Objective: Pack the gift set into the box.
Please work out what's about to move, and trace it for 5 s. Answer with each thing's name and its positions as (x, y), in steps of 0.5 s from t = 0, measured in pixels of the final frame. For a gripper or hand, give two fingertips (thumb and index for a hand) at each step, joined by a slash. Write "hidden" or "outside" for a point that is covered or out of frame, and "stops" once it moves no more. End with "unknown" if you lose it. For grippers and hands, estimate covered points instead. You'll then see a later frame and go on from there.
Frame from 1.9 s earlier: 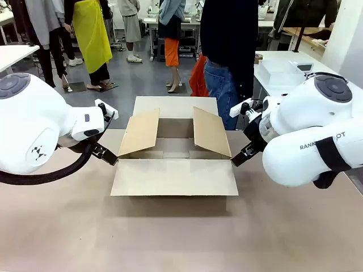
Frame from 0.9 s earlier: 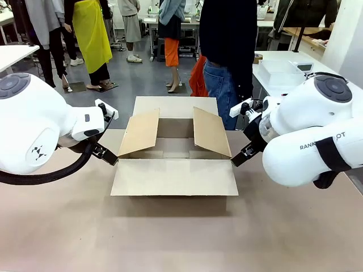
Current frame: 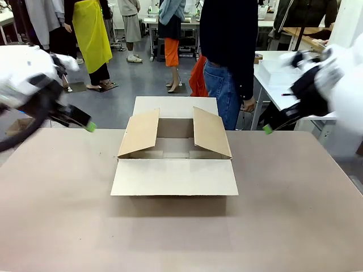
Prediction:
small white digital clock: (304, 68) (304, 68) (304, 68) (303, 59) (301, 50) hidden hidden hidden hidden hidden hidden
hand on the right: outside outside (269, 52)/(275, 52) (285, 50)/(293, 48) (300, 48)/(312, 43) outside outside (295, 59)/(303, 59) (295, 61)/(303, 61) outside (281, 54)/(289, 54)
robot's left gripper: (95, 130)/(72, 124) outside/(2, 121) outside outside outside (118, 115)/(100, 127) (119, 113)/(102, 125) (153, 107)/(131, 113) (179, 110)/(154, 110) (177, 124)/(152, 121) (167, 136)/(143, 130)
robot's right gripper: (288, 122)/(265, 131) (356, 118)/(342, 99) outside outside (341, 117)/(328, 97) (246, 119)/(226, 123) (243, 120)/(224, 124) (242, 120)/(221, 124) stops

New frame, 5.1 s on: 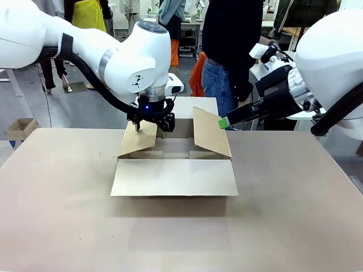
hand on the left: (249, 108)/(243, 112) (245, 109)/(239, 113) (243, 110)/(238, 114) (248, 108)/(242, 112) (249, 108)/(243, 112) (249, 108)/(243, 112) (246, 108)/(240, 112) (242, 109)/(236, 113) (240, 110)/(235, 113) (246, 110)/(240, 112) outside
hand on the right: (281, 54)/(289, 54) (299, 60)/(307, 60) (294, 59)/(303, 58) (287, 52)/(298, 46) outside outside outside outside outside outside outside
robot's left gripper: (164, 137)/(140, 130) (154, 135)/(131, 126) (147, 127)/(122, 117) (118, 116)/(90, 110) (108, 124)/(81, 123) (102, 138)/(76, 145) (100, 134)/(74, 139) stops
robot's right gripper: (241, 121)/(220, 124) (241, 121)/(220, 124) (241, 121)/(220, 124) (241, 121)/(220, 124) (241, 121)/(220, 124) (241, 121)/(220, 124) (229, 120)/(206, 123) (209, 112)/(183, 120) (203, 114)/(178, 125) (205, 118)/(182, 128) (220, 119)/(197, 131)

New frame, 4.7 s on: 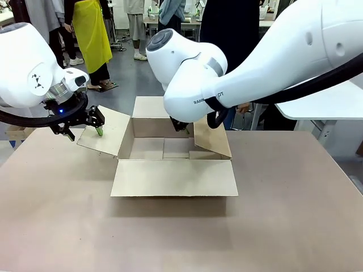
white plastic basket: hidden hidden hidden hidden hidden hidden hidden (235, 80) (184, 83) (172, 138) (173, 141)
grey zippered pencil case: hidden hidden hidden hidden hidden hidden hidden hidden (191, 81) (179, 142) (180, 147)
black pen: hidden hidden hidden hidden hidden hidden hidden hidden (161, 84) (148, 139) (149, 145)
hand on the left: (248, 109)/(242, 112) outside outside outside outside outside (227, 73)/(225, 84) (207, 62)/(206, 70) (155, 66)/(144, 68) (145, 120)/(129, 130) (154, 107)/(142, 114)
hand on the right: outside outside outside outside outside outside outside outside outside (209, 123)/(219, 134) (212, 108)/(219, 119)
robot's right gripper: (211, 120)/(188, 131) (225, 110)/(201, 123) (252, 100)/(226, 113) (275, 121)/(246, 128) stops

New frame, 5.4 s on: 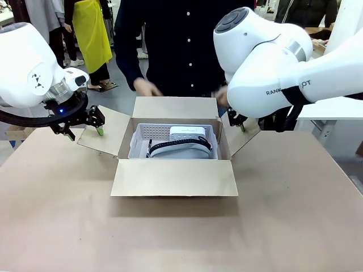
brown cardboard box: (175, 150) (175, 150) (175, 150) (175, 150) (175, 150) (175, 150) (175, 153) (176, 157) (178, 160) stops
hand on the left: (161, 96)/(153, 102) outside outside outside (120, 111)/(112, 113) (134, 124)/(129, 126) (123, 144)/(124, 157) (122, 145)/(121, 160) (140, 134)/(131, 142) (155, 125)/(139, 128) (156, 124)/(140, 131)
hand on the right: (214, 96)/(220, 107) (217, 110)/(222, 118) (221, 123)/(224, 129) (226, 125)/(231, 129) (208, 115)/(210, 124) (209, 122)/(213, 129) (213, 120)/(225, 130) (212, 128)/(226, 140) (211, 141)/(223, 151) (209, 148)/(220, 158) (204, 133)/(216, 144)
robot's left gripper: (101, 133)/(75, 138) (77, 112)/(54, 123) outside/(3, 135) outside/(6, 133) outside/(4, 134) outside/(4, 134) outside/(4, 134) outside/(4, 134) outside/(4, 134) outside/(4, 134) (3, 113)/(19, 138)
robot's right gripper: (274, 121)/(244, 128) (288, 104)/(256, 104) (329, 142)/(313, 118) (327, 153)/(316, 126) (330, 149)/(317, 124) (331, 150)/(318, 124) (331, 150)/(318, 124) (331, 150)/(318, 124) (331, 150)/(318, 124) (331, 150)/(318, 124) (319, 149)/(305, 125)

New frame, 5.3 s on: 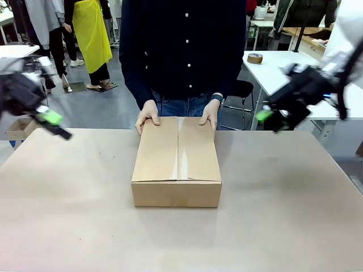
roll of brown packing tape: (255, 58) (255, 58) hidden hidden hidden (255, 58) (255, 58) (255, 58) (255, 58) (255, 58) (244, 60)
hand on the left: (157, 124)/(141, 134) (157, 124)/(141, 135) (158, 124)/(141, 135) (158, 124)/(141, 135) (158, 124)/(141, 134) (158, 124)/(141, 134) (158, 124)/(141, 134) (162, 123)/(146, 133) (184, 120)/(172, 127) (205, 117)/(197, 122) (211, 104)/(205, 108)
hand on the right: (201, 124)/(213, 136) (201, 124)/(214, 137) (201, 124)/(214, 137) (201, 124)/(214, 136) (201, 124)/(214, 135) (201, 124)/(214, 135) (201, 124)/(214, 135) (204, 119)/(217, 129) (220, 96)/(231, 100) (235, 72)/(245, 72) (236, 58)/(243, 57)
robot's left gripper: (60, 123)/(72, 137) (112, 141)/(124, 132) (118, 138)/(128, 129) (154, 136)/(153, 117) (158, 152)/(159, 133) (148, 155)/(152, 139) stops
robot's right gripper: (272, 132)/(256, 119) (223, 125)/(215, 131) (204, 125)/(202, 137) (184, 124)/(190, 141) (200, 135)/(204, 150) stops

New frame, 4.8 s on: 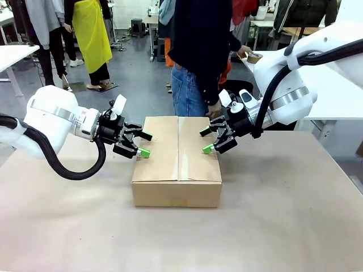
roll of brown packing tape: (255, 58) (229, 63) (203, 68) (183, 75) (184, 91) (182, 100) (182, 103) (180, 106) (180, 109) stops
hand on the left: (218, 115)/(213, 118) (200, 89)/(194, 93) (182, 62)/(175, 67) (169, 59)/(163, 65) (180, 143)/(175, 149) (181, 191)/(178, 198) (188, 191)/(180, 203) (200, 173)/(186, 195) (198, 149)/(188, 179) (193, 130)/(187, 154) (188, 111)/(187, 130)
hand on the right: (244, 58)/(253, 54) (223, 57)/(229, 60) (202, 57)/(206, 66) (184, 60)/(187, 75) (184, 80)/(190, 93) (183, 92)/(189, 104) (181, 96)/(188, 107) (180, 99)/(188, 109) (179, 103)/(187, 112) stops

